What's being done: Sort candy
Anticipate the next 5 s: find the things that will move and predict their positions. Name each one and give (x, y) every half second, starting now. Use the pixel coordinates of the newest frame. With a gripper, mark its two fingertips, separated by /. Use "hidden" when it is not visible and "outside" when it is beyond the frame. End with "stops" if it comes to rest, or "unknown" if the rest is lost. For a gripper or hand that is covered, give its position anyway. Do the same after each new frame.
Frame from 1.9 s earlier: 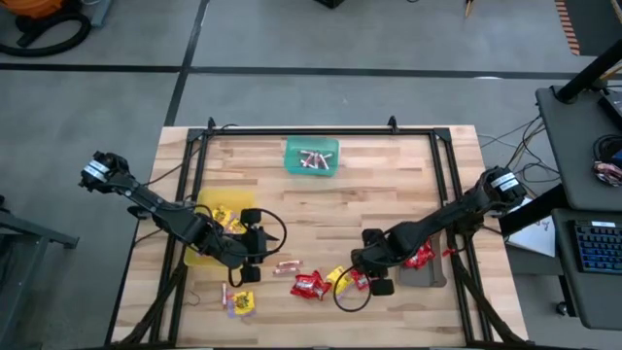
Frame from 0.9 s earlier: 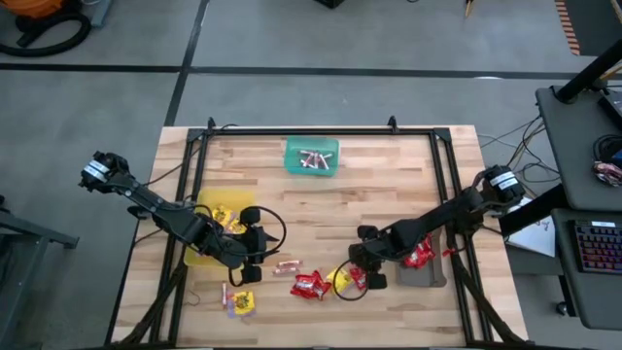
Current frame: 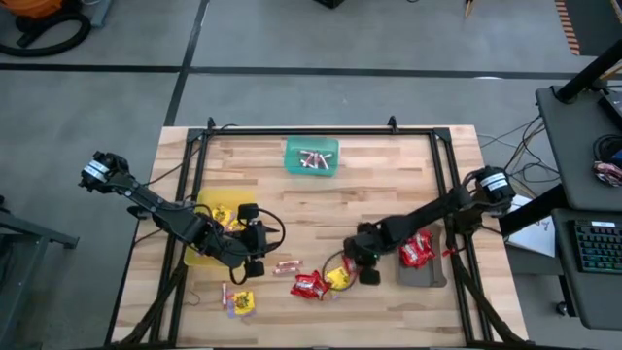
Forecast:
red candy packet: (350, 263) (339, 242) (340, 242) (341, 241) (340, 242) (339, 240) (337, 234) (337, 234) (335, 232) (344, 230) (352, 228)
robot's right gripper: (358, 263)/(358, 262) (339, 241)/(339, 240) (347, 241)/(348, 226) (343, 247)/(343, 224) (343, 252)/(343, 231) (342, 248)/(342, 236) (341, 240)/(341, 233) (343, 241)/(342, 234) (341, 243)/(341, 227) (340, 230)/(340, 229) (353, 233)/(353, 232)

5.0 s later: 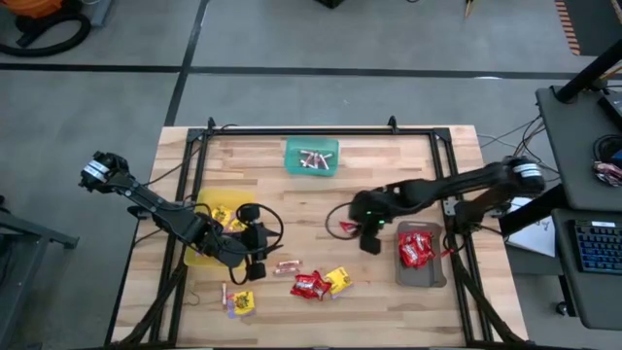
red candy packet: (352, 228) (406, 235) (409, 244) (415, 240) stops
pink candy roll: (224, 296) (224, 296) (224, 296) (224, 296) hidden hidden hidden hidden (242, 299) (277, 289) (294, 274)
robot's left gripper: (281, 236)/(282, 244) (282, 241)/(283, 250) (279, 258)/(279, 266) (252, 309)/(256, 314) (227, 300)/(231, 303) (224, 292)/(229, 294) (220, 297)/(225, 299) (220, 300)/(224, 301) (220, 309)/(221, 309) (280, 292)/(280, 292) (293, 277)/(294, 277)
robot's right gripper: (353, 233)/(353, 232) (416, 237)/(416, 236) (414, 244)/(419, 236) (380, 250)/(382, 239) (378, 253)/(380, 241) (379, 255)/(380, 243) (378, 255)/(380, 243) (375, 256)/(375, 244) (374, 257)/(374, 245) (335, 265)/(331, 252) (317, 273)/(312, 259)

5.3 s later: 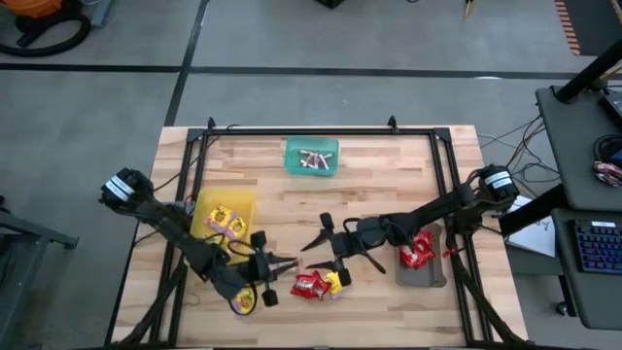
pink candy roll: (297, 262) (302, 250) (304, 243) (303, 216) (308, 181) (317, 156) stops
robot's left gripper: (297, 263)/(297, 263) (301, 247)/(301, 247) (304, 243)/(304, 243) (301, 236)/(304, 246) (283, 223)/(286, 235) (278, 223)/(282, 234) (282, 249)/(284, 260) (275, 279)/(275, 290) (254, 299)/(255, 311) stops
robot's right gripper: (306, 266)/(302, 251) (301, 251)/(298, 236) (300, 245)/(299, 240) (298, 232)/(298, 230) (312, 154)/(314, 152) (316, 150)/(321, 145) (311, 173)/(314, 165) (315, 199)/(316, 189) (314, 206)/(316, 195) stops

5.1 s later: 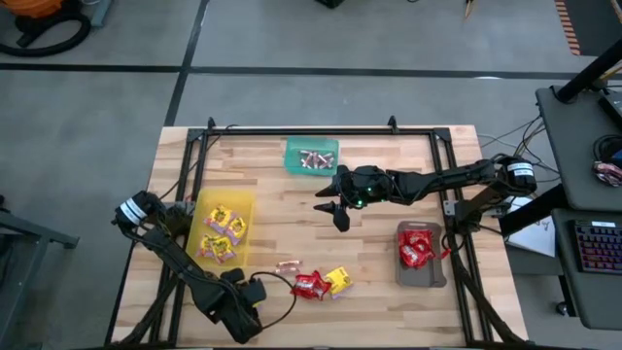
robot's left gripper: (251, 299)/(255, 309) (256, 300)/(259, 311) (258, 303)/(261, 312) (260, 308)/(260, 309) (264, 308)/(264, 308) (260, 292)/(260, 292) (234, 258)/(234, 258) (253, 300)/(254, 302) (250, 304)/(252, 315) (248, 302)/(249, 310) (248, 304)/(248, 305)

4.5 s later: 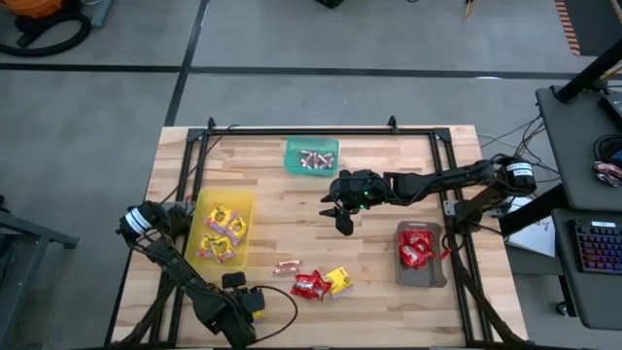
yellow and purple candy packet: (251, 309) (249, 307) hidden (234, 231) (224, 211) stops
robot's left gripper: (248, 302)/(249, 310) (248, 304)/(248, 305) (245, 285)/(245, 285) (221, 223)/(221, 223) (207, 205)/(212, 207) (253, 213)/(259, 220) (282, 242)/(284, 250) (290, 256)/(290, 261) (290, 258)/(290, 262) (286, 260)/(286, 265) (283, 255)/(283, 257)
robot's right gripper: (320, 212)/(321, 202) (321, 216)/(322, 206) (321, 217)/(322, 206) (320, 217)/(321, 207) (321, 218)/(322, 208) (322, 228)/(323, 218) (331, 246)/(331, 235) stops

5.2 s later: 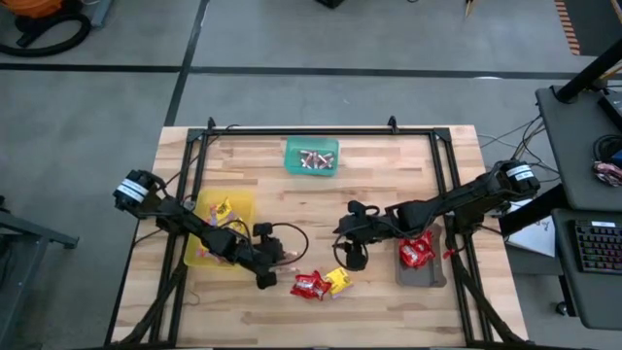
pink candy roll: (288, 255) (304, 247) (316, 240) (318, 238) (318, 238) (316, 212) (313, 158) hidden hidden hidden (305, 157)
robot's left gripper: (284, 254)/(284, 255) (302, 244)/(302, 244) (313, 239)/(313, 239) (316, 239)/(316, 239) (316, 239)/(316, 240) (306, 226)/(309, 236) (282, 215)/(286, 225) (282, 223)/(287, 232) (285, 237)/(289, 247) stops
robot's right gripper: (333, 245)/(333, 234) (324, 245)/(323, 233) (321, 245)/(320, 232) (321, 245)/(320, 232) (320, 240)/(320, 238) (320, 216)/(321, 214) (317, 158)/(318, 156) (305, 153)/(307, 149) (306, 154)/(308, 149) (311, 156)/(313, 153) (332, 200)/(332, 199)

